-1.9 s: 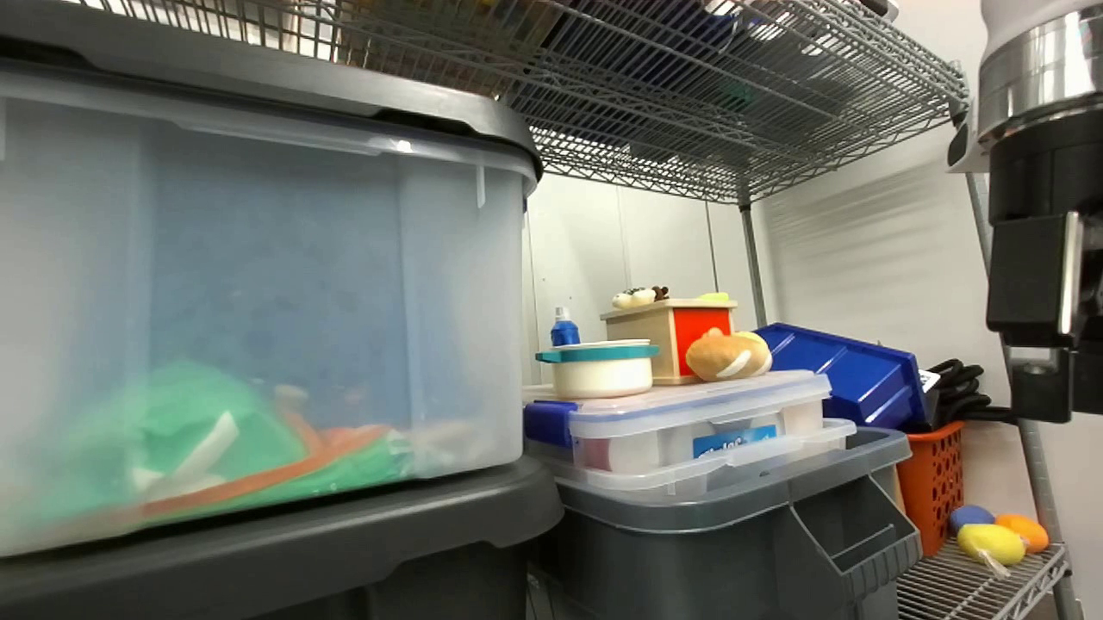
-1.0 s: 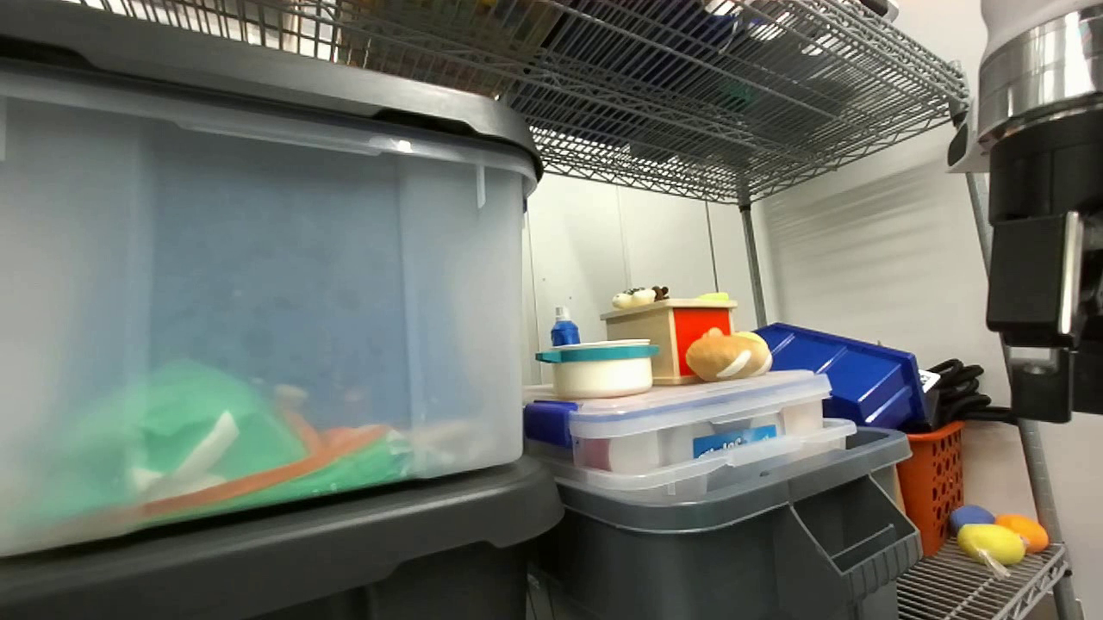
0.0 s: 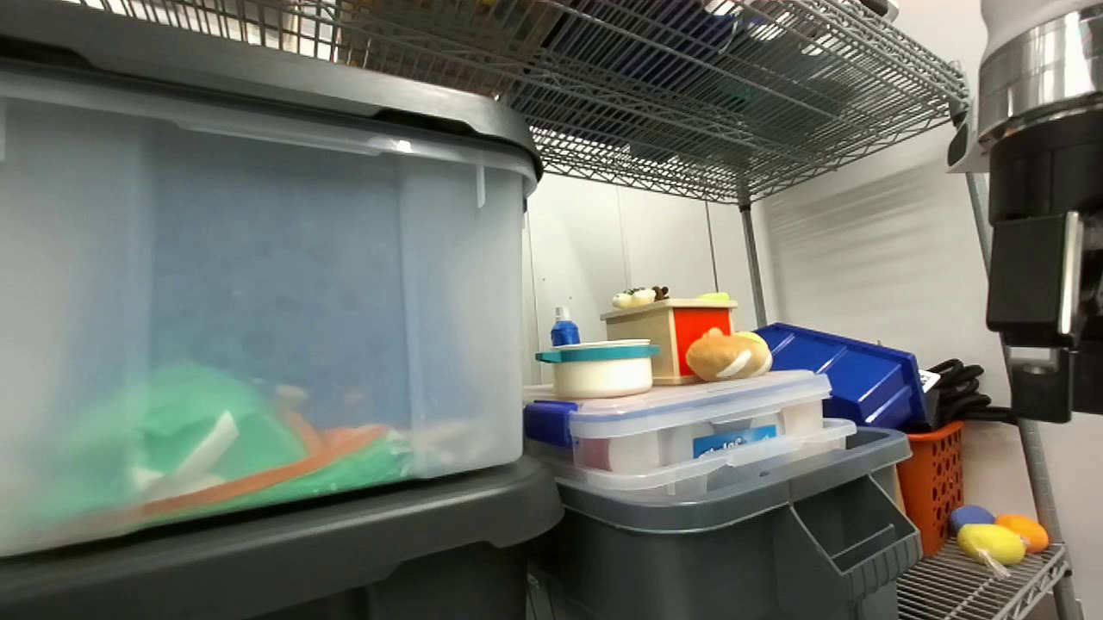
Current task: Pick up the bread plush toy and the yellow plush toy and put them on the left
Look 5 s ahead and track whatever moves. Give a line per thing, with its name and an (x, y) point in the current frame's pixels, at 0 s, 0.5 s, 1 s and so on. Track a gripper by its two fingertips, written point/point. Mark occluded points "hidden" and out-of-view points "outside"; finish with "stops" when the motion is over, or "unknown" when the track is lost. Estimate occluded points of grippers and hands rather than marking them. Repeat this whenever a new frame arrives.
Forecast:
gripper: (1091, 415)/(1040, 422) (1091, 415)/(1040, 422) (1091, 415)/(1040, 422) (1091, 415)/(1040, 422) (1091, 415)/(1040, 422) (1084, 408)/(1030, 415) (1080, 416)/(1030, 426) (1057, 419)/(1010, 435) (1059, 403)/(1006, 424) (1063, 375)/(1006, 392) (1048, 310)/(984, 321)

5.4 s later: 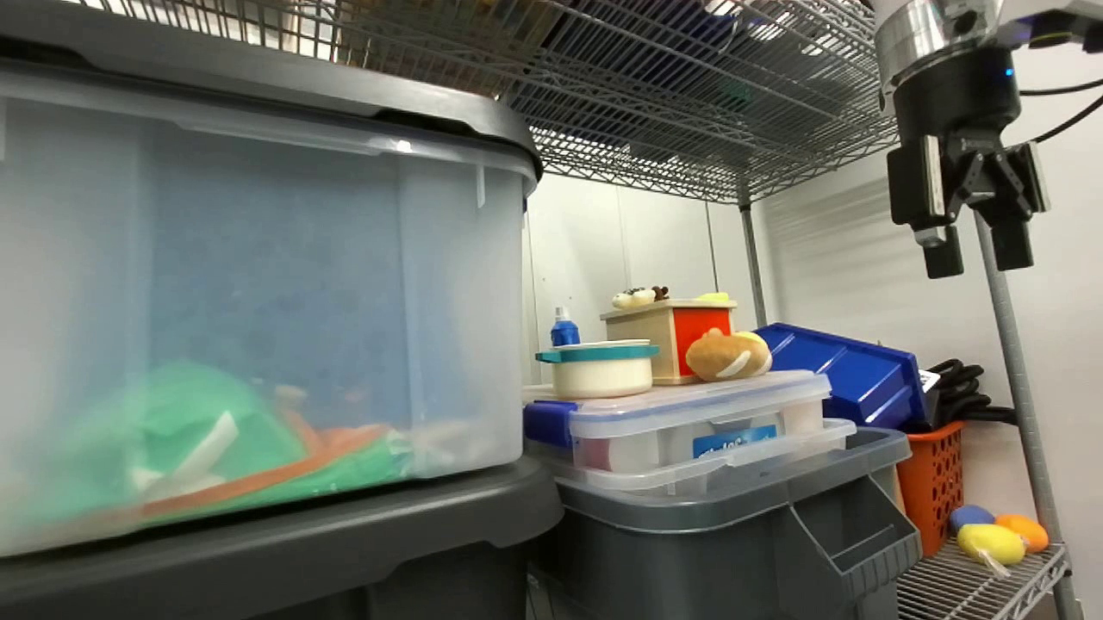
gripper: (1015, 270)/(950, 279) (994, 280)/(931, 289) (984, 320)/(922, 332) (935, 352)/(875, 365) (906, 338)/(845, 346) (864, 342)/(810, 350) (849, 353)/(801, 362) (840, 334)/(793, 342) (822, 341)/(775, 352) (813, 350)/(766, 361) (791, 347)/(744, 359)

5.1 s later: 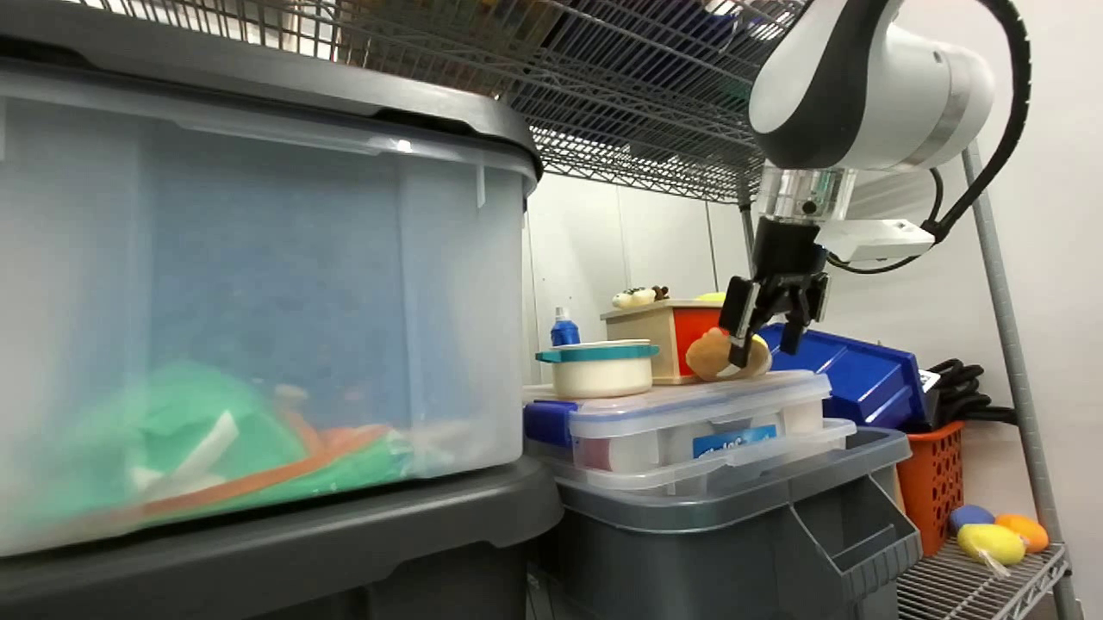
bread plush toy: (726, 356) (725, 357) (724, 358) (728, 356) (732, 343) (740, 309) (739, 295) (699, 283) (685, 289) (669, 294) (652, 298)
gripper: (785, 352)/(738, 363) (767, 359)/(722, 372) (753, 367)/(727, 375) (743, 368)/(738, 370) (747, 353)/(743, 354) (759, 316)/(755, 317) (759, 304)/(755, 304) (715, 289)/(711, 290) (701, 291)/(696, 291) (687, 314)/(682, 315) (671, 313)/(667, 314)

